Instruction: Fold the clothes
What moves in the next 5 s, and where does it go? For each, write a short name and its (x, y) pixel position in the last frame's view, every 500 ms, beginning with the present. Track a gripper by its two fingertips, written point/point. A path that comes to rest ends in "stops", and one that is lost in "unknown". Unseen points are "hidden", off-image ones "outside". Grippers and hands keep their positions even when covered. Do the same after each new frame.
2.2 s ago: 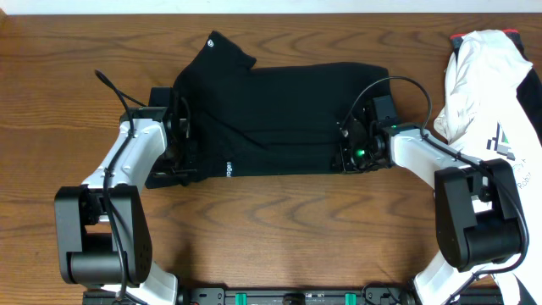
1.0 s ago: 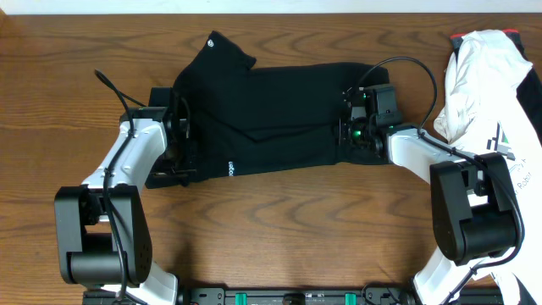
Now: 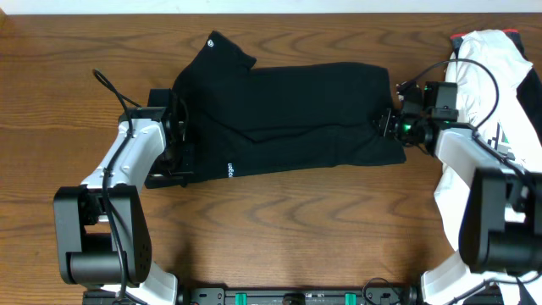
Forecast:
robot's left gripper: (177, 174)/(178, 174) (171, 181)/(173, 181) (167, 181)/(170, 180) (208, 154)/(225, 156) (221, 152)/(239, 156) (228, 153)/(229, 153) (229, 126)/(230, 126) (227, 121)/(239, 126) (211, 129)/(222, 133) (174, 153)/(185, 153) (175, 167)/(187, 164)
robot's right gripper: (372, 120)/(380, 122) (341, 149)/(344, 149) (342, 160)/(342, 160) (338, 146)/(356, 145) (338, 146)/(357, 146) (338, 146)/(357, 146) (338, 146)/(358, 146) (338, 146)/(358, 146) (339, 144)/(344, 144) (359, 152)/(365, 153) (376, 158)/(388, 162)

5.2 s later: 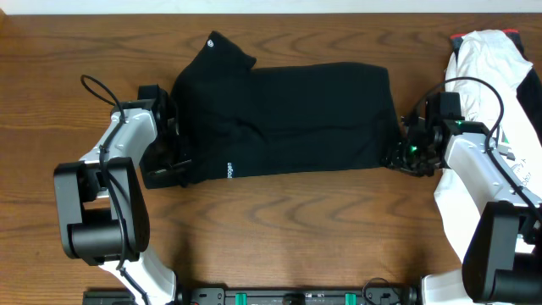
black t-shirt: (265, 119) (262, 121) (262, 122) (263, 130) (265, 131) stops
robot's left gripper: (182, 170)/(183, 169) (172, 171)/(173, 171) (172, 172)/(173, 171) (163, 176)/(164, 176) (150, 174)/(162, 169) (164, 155)/(177, 151) (217, 156)/(227, 158) (222, 146)/(233, 149) (225, 122)/(235, 125) (223, 135)/(238, 138) (235, 133)/(239, 134)
robot's right gripper: (383, 161)/(395, 165) (389, 152)/(402, 157) (395, 163)/(395, 163) (401, 171)/(403, 172) (403, 174)/(414, 178) (387, 146)/(398, 150) (358, 144)/(369, 146) (360, 144)/(371, 145) stops

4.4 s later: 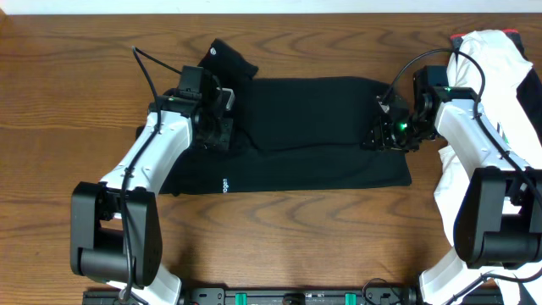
black t-shirt: (268, 133) (268, 133) (268, 133) (268, 133) (268, 133) (268, 133) (268, 133) (268, 133) (268, 133) (261, 136) (254, 143)
robot's left gripper: (221, 135)/(235, 138) (232, 133)/(241, 135) (240, 120)/(241, 120) (227, 129)/(254, 140) (221, 135)/(222, 135) (224, 137)/(225, 137) (221, 117)/(223, 118) (177, 135)/(202, 135) (163, 175)/(189, 169) (156, 184)/(157, 184) (150, 185)/(151, 185)
robot's right gripper: (362, 145)/(373, 147) (362, 145)/(373, 146) (362, 143)/(374, 145) (362, 144)/(374, 146) (362, 144)/(374, 145) (362, 143)/(374, 145) (363, 142)/(376, 144) (363, 144)/(376, 146) (380, 162)/(398, 166) (368, 167)/(377, 170) (369, 184)/(371, 184)

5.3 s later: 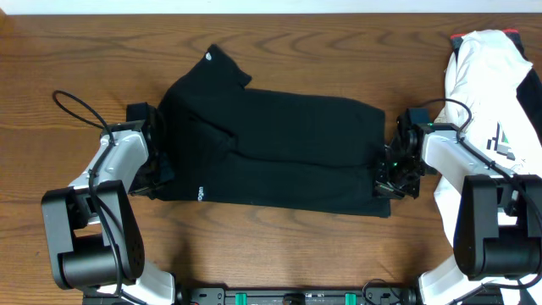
black t-shirt: (256, 147) (262, 151) (262, 151) (262, 152) (263, 152) (263, 153) (263, 154) (263, 154) (263, 154) (264, 156) (269, 162)
robot's left gripper: (150, 187)/(152, 187) (140, 177)/(159, 170) (184, 110)/(211, 109) (197, 95)/(219, 96) (203, 129)/(203, 129) (187, 95)/(201, 95) (190, 76)/(212, 78) (204, 83)/(214, 84) (208, 79)/(209, 79) (205, 92)/(206, 93) (213, 132)/(214, 132)
robot's right gripper: (377, 196)/(381, 197) (391, 178)/(407, 184) (380, 137)/(404, 142) (377, 139)/(401, 143) (378, 136)/(402, 141) stops

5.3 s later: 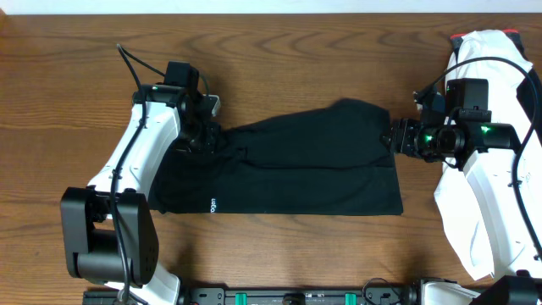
robot's right gripper: (382, 137)/(404, 142) (377, 129)/(402, 133) (384, 106)/(405, 111) (374, 102)/(391, 106) (374, 106)/(374, 106) (375, 117)/(375, 117) (375, 134)/(382, 136) (377, 121)/(392, 124) (372, 122)/(375, 122) (375, 116)/(375, 116) (377, 117)/(377, 117)

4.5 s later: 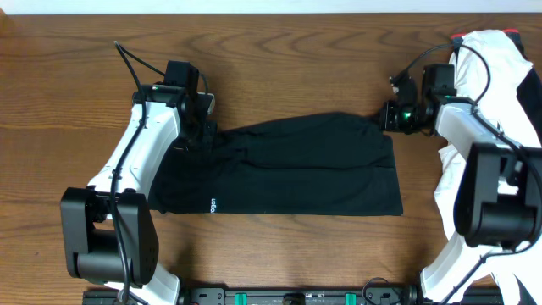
robot's left gripper: (203, 144)/(204, 144) (203, 145)/(204, 145) (195, 150)/(196, 150) (182, 159)/(183, 159) (177, 162)/(184, 163) (171, 158)/(190, 160) (183, 150)/(204, 151) (191, 154)/(212, 155) (200, 179)/(201, 179) (203, 194)/(204, 194) (209, 142)/(210, 142)
robot's right gripper: (374, 117)/(374, 117) (377, 116)/(377, 116) (380, 140)/(380, 140) (399, 156)/(399, 156) (400, 166)/(409, 168) (388, 151)/(406, 154) (375, 150)/(397, 154) (369, 153)/(388, 157) stops

